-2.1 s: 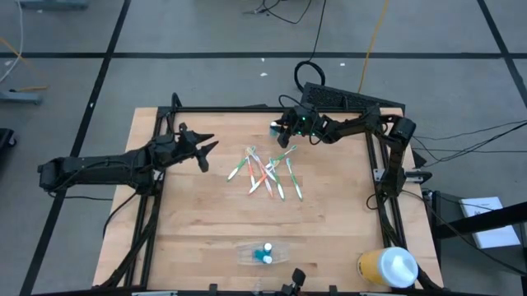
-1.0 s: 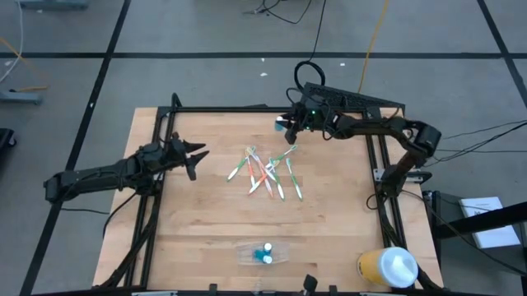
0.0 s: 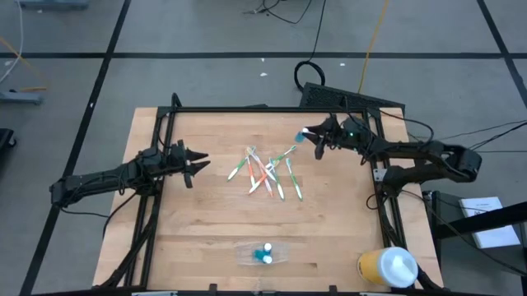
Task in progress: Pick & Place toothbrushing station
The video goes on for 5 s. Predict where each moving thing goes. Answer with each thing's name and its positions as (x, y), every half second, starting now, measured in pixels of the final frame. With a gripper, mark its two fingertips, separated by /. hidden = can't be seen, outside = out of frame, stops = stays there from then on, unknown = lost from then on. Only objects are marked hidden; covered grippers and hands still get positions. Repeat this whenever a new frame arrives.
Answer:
small blue mouthwash bottle: (301, 136) (298, 146) (296, 160) (295, 180) (297, 201) (303, 220) (304, 229) (296, 235) (284, 244) (273, 253) (263, 261)
robot's right gripper: (303, 131)/(305, 128) (301, 142)/(302, 139) (297, 156)/(298, 152) (296, 178)/(295, 173) (299, 199)/(297, 195) (308, 221)/(305, 217) (310, 226)/(307, 222) (297, 232)/(294, 227) (281, 243)/(278, 238) (278, 247)/(275, 242) (266, 262)/(262, 257)

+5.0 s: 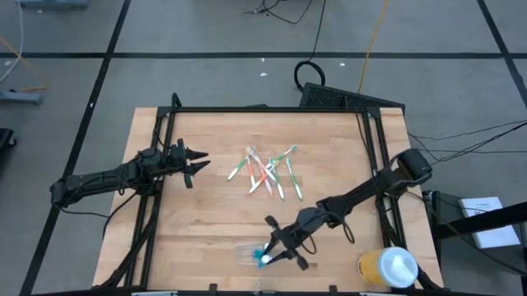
small blue mouthwash bottle: (263, 261) (259, 254) stops
robot's right gripper: (266, 262)/(262, 257) (260, 253)/(257, 248) (260, 248)/(257, 242) (260, 248)/(257, 242) (260, 249)/(257, 241) (266, 246)/(262, 237) (288, 222)/(285, 212) (293, 187)/(293, 179) (289, 162)/(292, 156) (288, 151)/(291, 145) (283, 154)/(288, 149)

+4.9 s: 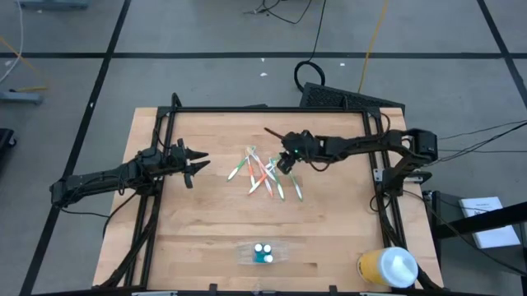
green and white toothbrush: (294, 179) (294, 179) (294, 179) (294, 179) (294, 179) (296, 178) (293, 176) (283, 182) (278, 203) (281, 233) (280, 243)
robot's right gripper: (281, 153)/(285, 147) (286, 160)/(291, 156) (286, 163)/(291, 159) (285, 166)/(290, 161) (286, 165)/(289, 162) (287, 164)/(289, 162) (282, 164)/(283, 162) (265, 178)/(266, 175) (259, 203)/(259, 200) (265, 237)/(264, 233) (264, 249)/(263, 246)

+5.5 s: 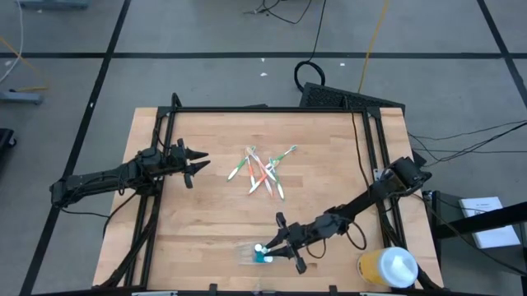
green and white toothbrush: (278, 252) (277, 252) (277, 252) (274, 246) (273, 244) stops
robot's right gripper: (264, 254)/(263, 251) (264, 255)/(263, 251) (265, 255)/(263, 251) (262, 245)/(262, 242) (261, 240)/(260, 237) (261, 241)/(260, 235) (254, 224)/(254, 213) (263, 173)/(268, 164) (275, 171)/(281, 164) (290, 154)/(298, 150) (284, 147)/(292, 144)

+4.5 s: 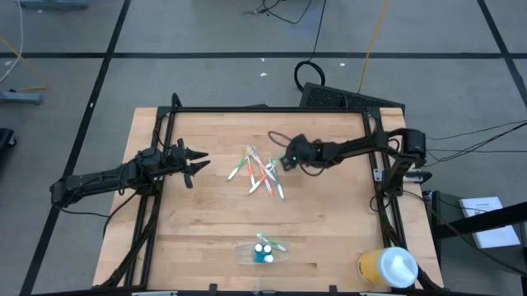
robot's right gripper: (290, 154)/(298, 150) (284, 147)/(292, 144) (275, 146)/(282, 142) (268, 160)/(273, 157) (280, 163)/(287, 158) (279, 167)/(286, 162) (277, 165)/(284, 160) (277, 163)/(282, 159) (279, 162)/(281, 160) (275, 162)/(277, 160) (272, 161)/(274, 159)

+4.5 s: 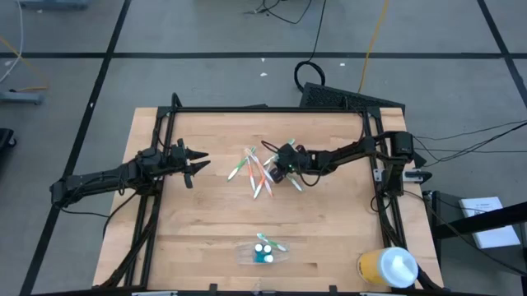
green and white toothbrush: (287, 174) (286, 181) (285, 189) (280, 206) (279, 224) (277, 237) (277, 245) (277, 248) (276, 250) stops
robot's right gripper: (275, 162)/(277, 160) (272, 161)/(274, 159) (269, 177)/(270, 174) (265, 196)/(266, 193) (265, 220)/(265, 216) (262, 231)/(262, 227) (262, 242)/(261, 238) (266, 250)/(265, 246) (263, 249)/(262, 245) stops

